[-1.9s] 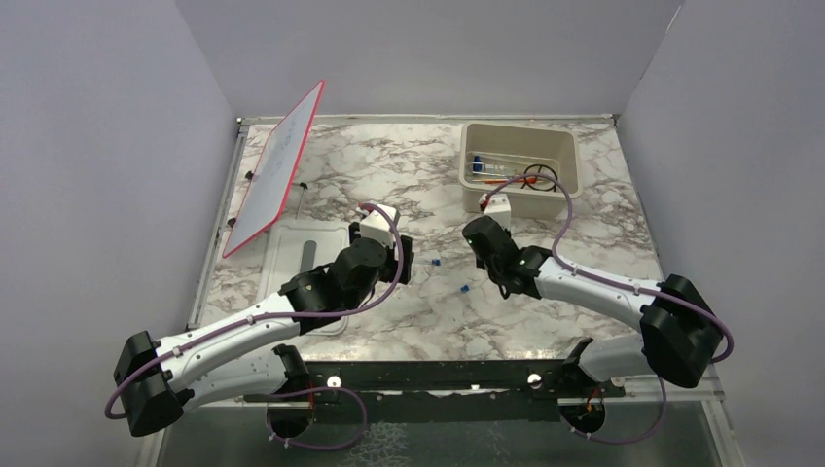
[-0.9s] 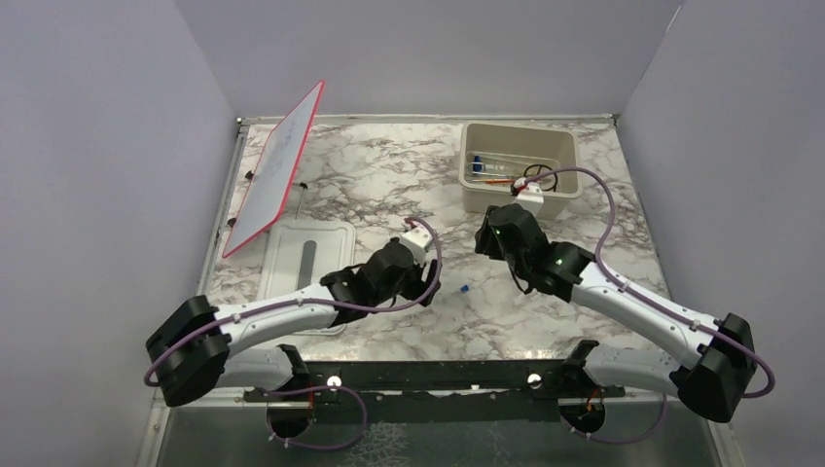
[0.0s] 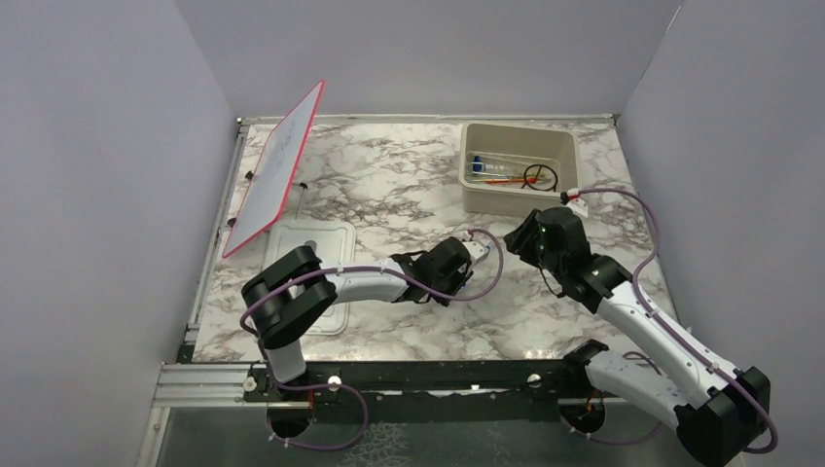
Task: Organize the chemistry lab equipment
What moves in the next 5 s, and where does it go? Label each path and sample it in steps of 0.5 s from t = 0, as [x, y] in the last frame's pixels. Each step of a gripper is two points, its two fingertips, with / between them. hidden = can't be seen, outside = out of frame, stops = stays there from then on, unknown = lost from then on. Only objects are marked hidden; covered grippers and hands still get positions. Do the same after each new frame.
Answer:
blue-capped test tube: [465, 279] [481, 255] [465, 271] hidden hidden [487, 250] [489, 253] hidden hidden hidden hidden
robot's left gripper: [450, 290]/[455, 295] [448, 291]/[450, 293] [456, 274]/[458, 276] [456, 277]/[458, 280] [454, 276]/[459, 282] [430, 240]/[452, 255] [404, 232]/[431, 245] stops
robot's right gripper: [508, 236]/[521, 243] [498, 256]/[511, 261] [467, 266]/[480, 269] [460, 260]/[468, 264] [460, 265]/[463, 267] [490, 241]/[494, 241] [493, 244]/[497, 244] [497, 244]/[501, 244] [494, 244]/[498, 244] [491, 247]/[499, 247] [491, 237]/[500, 238]

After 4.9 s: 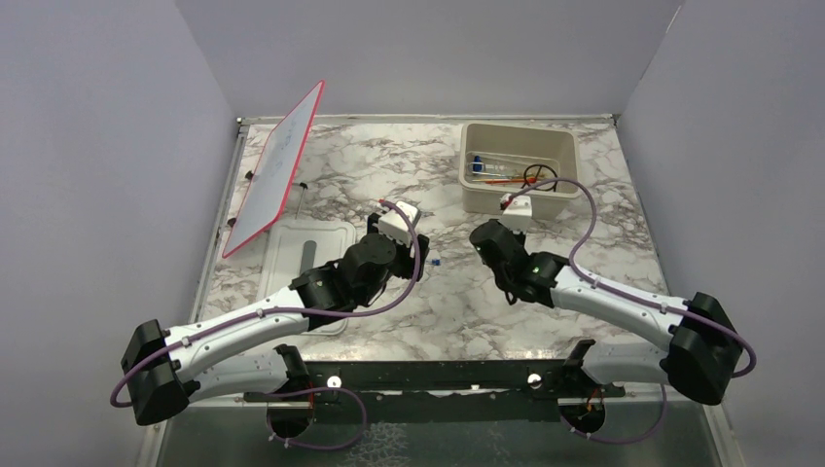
blue-capped test tube: [428, 263] [428, 263] hidden hidden [424, 267] [428, 249] [431, 236] [433, 237] [433, 237] hidden hidden
robot's left gripper: [401, 235]/[428, 248] [400, 239]/[429, 251] [417, 240]/[439, 254] [424, 258]/[433, 268] [428, 266]/[431, 268] [430, 248]/[433, 251] [431, 238]/[434, 240] [431, 239]/[435, 242] [431, 238]/[434, 241] [420, 231]/[436, 245] [397, 221]/[422, 232]
robot's right gripper: [491, 241]/[500, 242] [488, 236]/[498, 237] [493, 243]/[503, 244] [493, 245]/[503, 247] [485, 249]/[495, 250] [458, 250]/[470, 253] [435, 235]/[447, 238] [433, 225]/[443, 228] [433, 229]/[436, 230] [440, 228]/[442, 228] [513, 202]/[517, 202]

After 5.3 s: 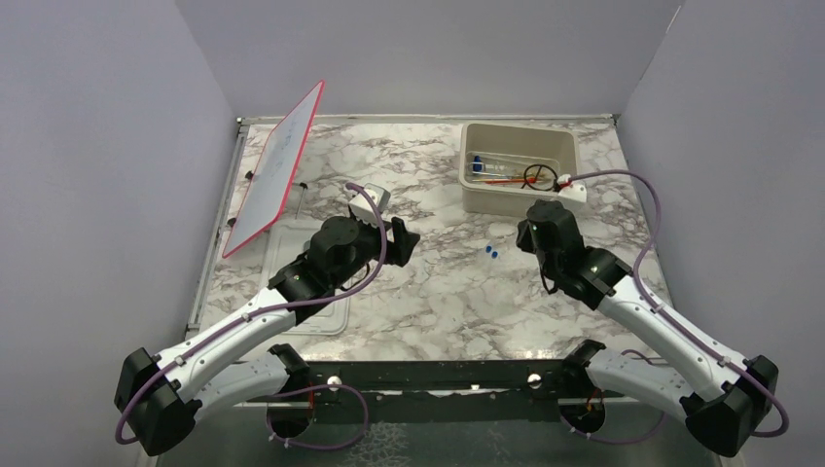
robot's right gripper: [523, 224]/[526, 225] [513, 247]/[516, 248] [509, 245]/[512, 246] [506, 245]/[513, 246] [509, 242]/[516, 243] [511, 241]/[514, 242] [499, 245]/[502, 246] [512, 239]/[520, 242] [507, 251]/[513, 254] [509, 255]/[513, 257] [522, 258]/[526, 260]

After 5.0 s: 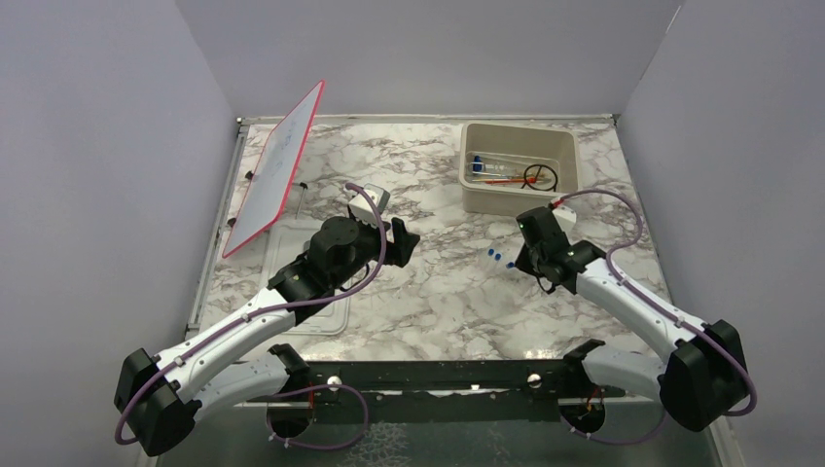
white plastic lid: [305, 275] [305, 275] [305, 275] [305, 275] [305, 275] [305, 275] [305, 275] [305, 275] [305, 275] [310, 276] [329, 279]
robot's left gripper: [393, 225]/[419, 235] [393, 225]/[419, 235] [393, 225]/[419, 235] [390, 224]/[417, 235] [366, 243]/[395, 245] [361, 245]/[390, 246] [359, 246]/[389, 246] [350, 247]/[381, 245] [336, 263]/[360, 258] [347, 262]/[357, 260] [369, 261]/[372, 260]
robot's right gripper: [522, 260]/[525, 261] [514, 263]/[516, 264] [509, 260]/[512, 261] [514, 245]/[520, 247] [506, 248]/[514, 250] [505, 255]/[513, 256] [507, 257]/[513, 258] [507, 237]/[515, 238] [499, 232]/[507, 233] [498, 233]/[506, 234] [492, 238]/[499, 239]

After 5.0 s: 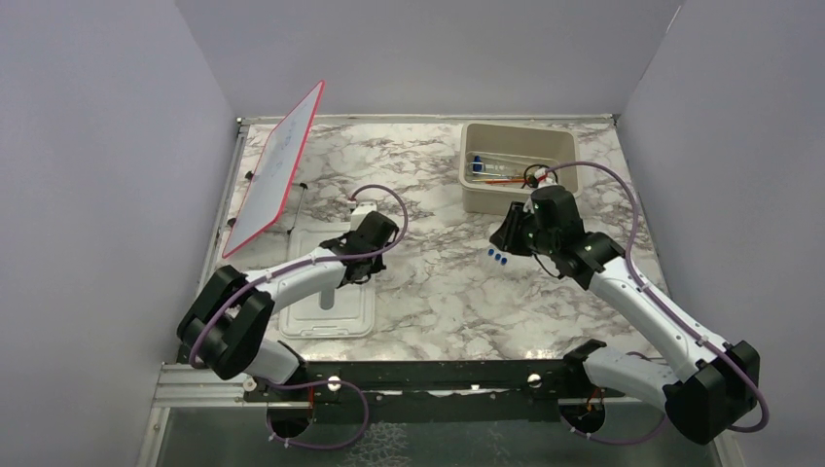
white plastic lid: [329, 279] [349, 276] [370, 273] [395, 231] [421, 189] [446, 147] [502, 145] [519, 144] [527, 142] [529, 146] [528, 149]
robot's left gripper: [370, 260]/[373, 260] [400, 249]/[403, 249] [407, 255]/[409, 255] [405, 252]/[408, 252] [381, 240]/[408, 243] [387, 217]/[416, 214] [408, 199]/[438, 196] [419, 197]/[447, 195] [427, 192]/[455, 189] [451, 172]/[475, 169] [449, 170]/[472, 169]
robot's right gripper: [492, 238]/[499, 239] [448, 236]/[463, 238] [410, 227]/[430, 232] [403, 219]/[406, 222] [417, 191]/[420, 193] [496, 116]/[498, 119] [567, 134]/[567, 139] [581, 132]/[581, 136] [581, 145]/[581, 150] [581, 156]/[582, 166] [575, 166]/[580, 183]

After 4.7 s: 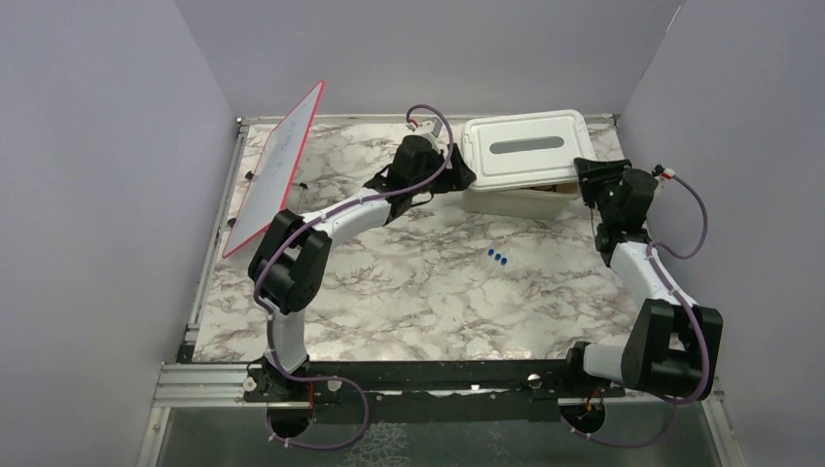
white plastic lid: [528, 150] [528, 149] [525, 152] [522, 155] [520, 155] [520, 156] [520, 157] [521, 159] [522, 160] [516, 158] [508, 156]
robot's left gripper: [450, 177]/[474, 175] [448, 169]/[471, 168] [444, 163]/[467, 163] [441, 162]/[464, 161] [443, 162]/[463, 161] [442, 175]/[458, 174] [440, 177]/[457, 176] [448, 160]/[469, 160] [451, 173]/[470, 174] [452, 171]/[466, 172] [431, 169]/[451, 170]
robot's right gripper: [579, 160]/[581, 172] [575, 160]/[584, 180] [576, 171]/[593, 191] [581, 175]/[595, 186] [573, 179]/[582, 184] [574, 179]/[583, 185] [578, 180]/[588, 186] [582, 181]/[596, 190] [584, 184]/[593, 190] [573, 175]/[580, 179] [557, 170]/[567, 175]

